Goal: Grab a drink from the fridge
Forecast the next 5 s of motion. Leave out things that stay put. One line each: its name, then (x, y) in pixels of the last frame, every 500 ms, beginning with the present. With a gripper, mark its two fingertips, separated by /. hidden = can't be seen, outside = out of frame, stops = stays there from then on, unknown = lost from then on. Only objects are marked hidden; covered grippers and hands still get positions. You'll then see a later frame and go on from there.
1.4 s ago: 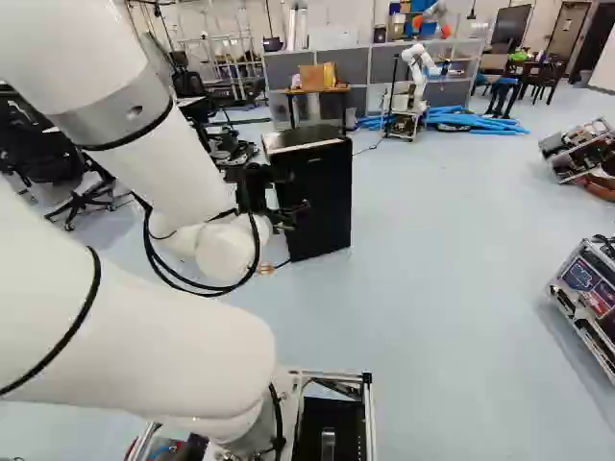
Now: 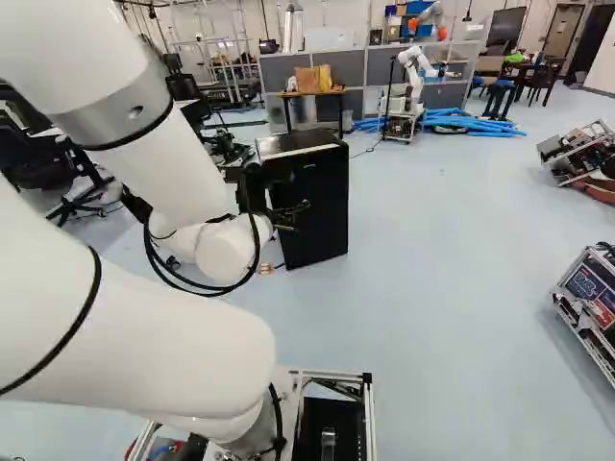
black mini fridge door: (310, 206) (319, 212) (327, 217) (335, 222) (345, 226) (352, 229) (347, 232) (341, 237) (338, 242) stops

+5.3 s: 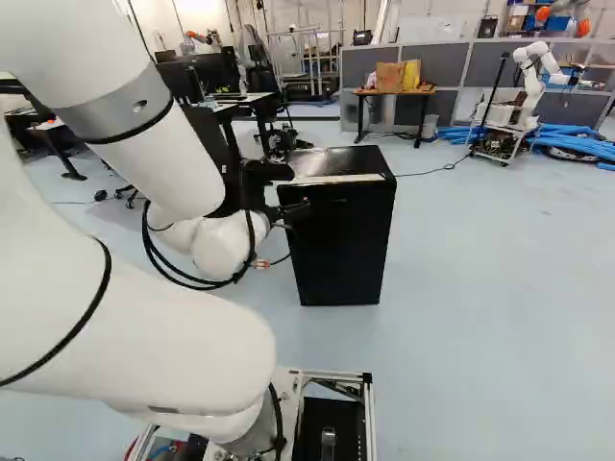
robot gripper: (307, 199)/(267, 182) (307, 199)/(266, 185) (306, 203)/(264, 189) (303, 209)/(262, 196) (296, 211)/(257, 200) (285, 207)/(247, 201) (282, 209)/(247, 202) (281, 211)/(250, 203) (283, 211)/(255, 200) (285, 208)/(260, 195) (288, 205)/(265, 191)

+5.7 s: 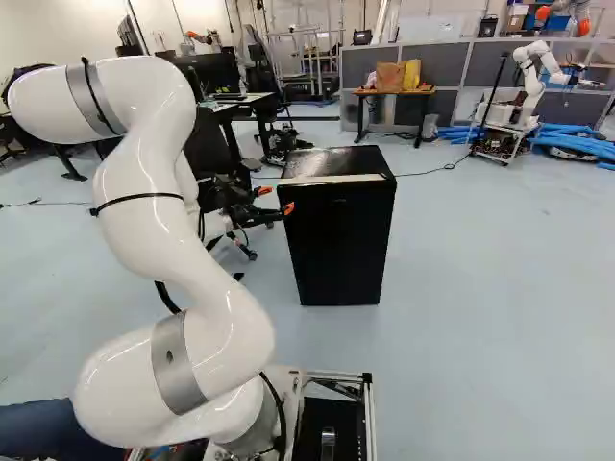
black mini fridge door: (338, 243) (338, 243) (338, 244) (338, 244) (338, 245) (338, 245) (339, 247) (339, 250) (340, 253) (340, 256) (341, 260)
robot gripper: (293, 205)/(272, 189) (298, 205)/(278, 188) (300, 205)/(279, 189) (301, 206)/(279, 190) (302, 206)/(280, 191) (302, 208)/(280, 192) (303, 211)/(280, 195) (304, 216)/(280, 199) (305, 223)/(281, 205) (306, 229)/(282, 211) (309, 236)/(287, 217)

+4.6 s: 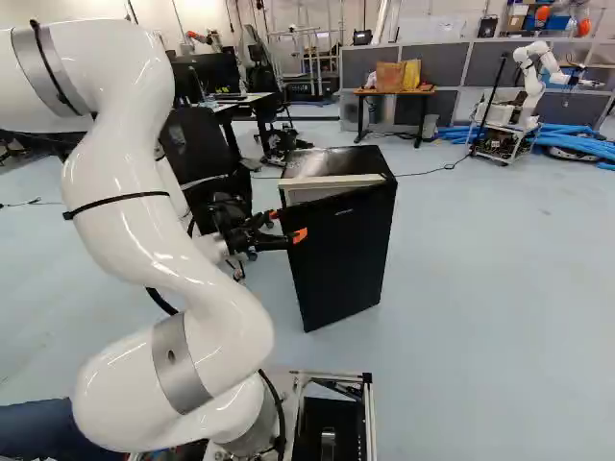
black mini fridge door: (340, 256) (342, 260) (344, 264) (348, 269) (354, 273) (358, 276) (362, 278) (366, 280) (372, 283) (380, 284) (389, 285)
robot gripper: (307, 230)/(283, 212) (310, 238)/(288, 218) (314, 247)/(295, 222) (319, 258)/(308, 227) (323, 270)/(319, 234) (325, 281)/(331, 241) (328, 285)/(342, 243) (333, 286)/(354, 244) (341, 282)/(367, 242) (351, 276)/(379, 239) (361, 272)/(393, 236)

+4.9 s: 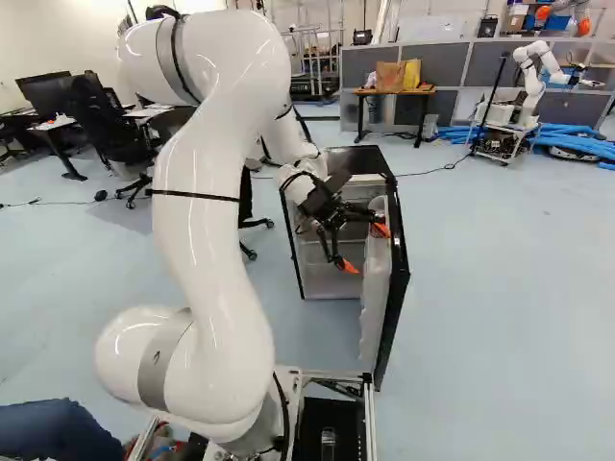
black mini fridge door: (385, 285) (402, 285) (417, 284) (429, 281) stops
robot gripper: (358, 272)/(389, 236) (373, 270)/(408, 237) (389, 269)/(429, 238) (405, 268)/(446, 238) (417, 266)/(452, 231) (427, 259)/(447, 217) (428, 246)/(432, 204) (424, 231)/(412, 193) (413, 215)/(388, 182) (397, 204)/(364, 178) (378, 196)/(341, 177)

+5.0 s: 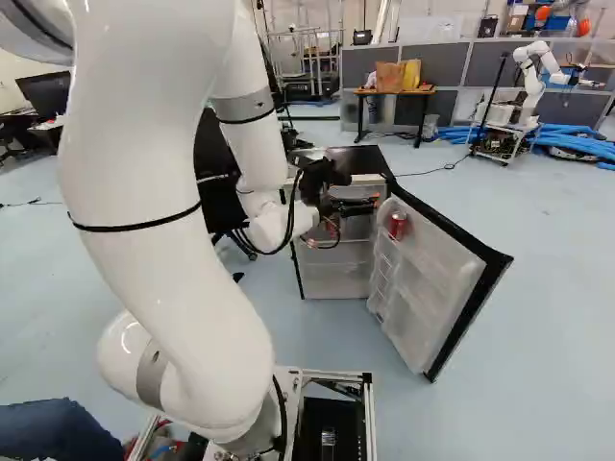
robot gripper: (378, 196)/(341, 177) (362, 200)/(324, 184) (347, 204)/(307, 190) (339, 211)/(299, 201) (340, 218)/(302, 211) (342, 222)/(306, 218) (342, 225)/(309, 222) (342, 227)/(311, 225) (343, 229)/(313, 228) (344, 231)/(314, 230) (345, 233)/(316, 232)

